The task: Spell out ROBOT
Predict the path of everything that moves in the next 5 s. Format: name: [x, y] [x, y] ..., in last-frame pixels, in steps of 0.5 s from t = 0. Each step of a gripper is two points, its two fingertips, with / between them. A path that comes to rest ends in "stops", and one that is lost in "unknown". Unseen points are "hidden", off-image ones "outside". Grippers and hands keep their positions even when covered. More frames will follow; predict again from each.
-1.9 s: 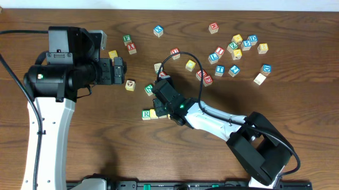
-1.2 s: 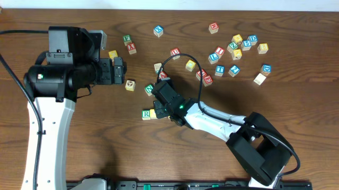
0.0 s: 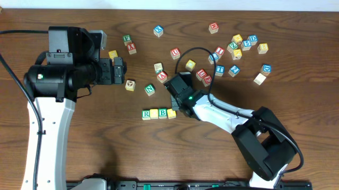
robot's right gripper: [183, 98]/[183, 98] [182, 107]/[182, 107] [184, 110]/[184, 110] [179, 113]/[179, 113] [177, 114]/[177, 114] [177, 114]/[177, 114] [175, 114]/[175, 114] [180, 113]/[180, 113] [198, 94]/[198, 94] [219, 51]/[234, 56] [216, 62]/[230, 66]

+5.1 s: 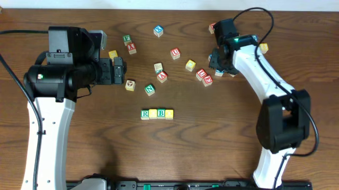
robot's right gripper: [216, 65]/[229, 69] [215, 70]/[227, 73] [215, 66]/[227, 68] [215, 68]/[226, 70] [216, 69]/[226, 71] [219, 71]/[223, 71] [221, 69]/[225, 70] [225, 72]/[229, 72] [194, 105]/[199, 105] [187, 114]/[191, 114] [187, 114]/[191, 114]

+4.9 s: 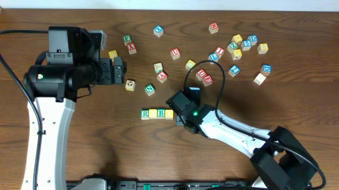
robot's right gripper: [187, 114]/[191, 114] [183, 115]/[187, 115] [182, 115]/[186, 115] [181, 116]/[186, 116] [179, 115]/[187, 115] [179, 112]/[189, 112] [180, 105]/[191, 105] [196, 111]/[201, 111] [195, 113]/[195, 113] [190, 114]/[190, 114] [188, 113]/[188, 113]

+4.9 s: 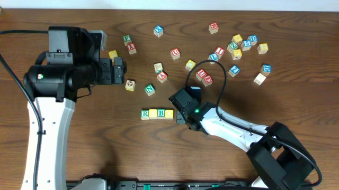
robot's left gripper: [96, 66]/[125, 68] [96, 66]/[125, 68] [96, 66]/[125, 68] [96, 66]/[125, 68] [96, 66]/[125, 68] [96, 66]/[125, 68] [96, 66]/[125, 68] [96, 66]/[125, 68] [94, 69]/[123, 70] [92, 101]/[124, 109] [91, 99]/[122, 105]
robot's right gripper: [188, 114]/[188, 114] [183, 113]/[183, 113] [184, 113]/[184, 113] [196, 112]/[196, 112] [196, 101]/[204, 101] [214, 102]/[246, 99] [222, 109]/[255, 106] stops

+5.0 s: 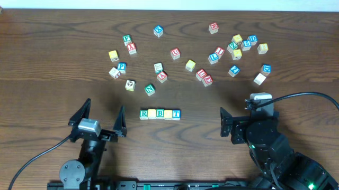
robot's right gripper: [222, 109]/[254, 106] [222, 109]/[254, 106] [222, 109]/[254, 106] [222, 109]/[254, 106] [222, 109]/[254, 106] [222, 109]/[254, 106] [222, 109]/[254, 106] [222, 109]/[254, 106] [222, 109]/[254, 106] [222, 109]/[254, 107] [215, 97]/[244, 90]

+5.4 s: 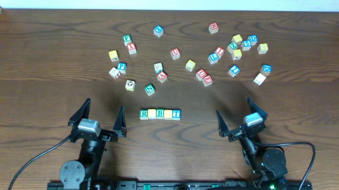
robot's right gripper: [218, 111]/[246, 100] [233, 112]/[262, 106] stops

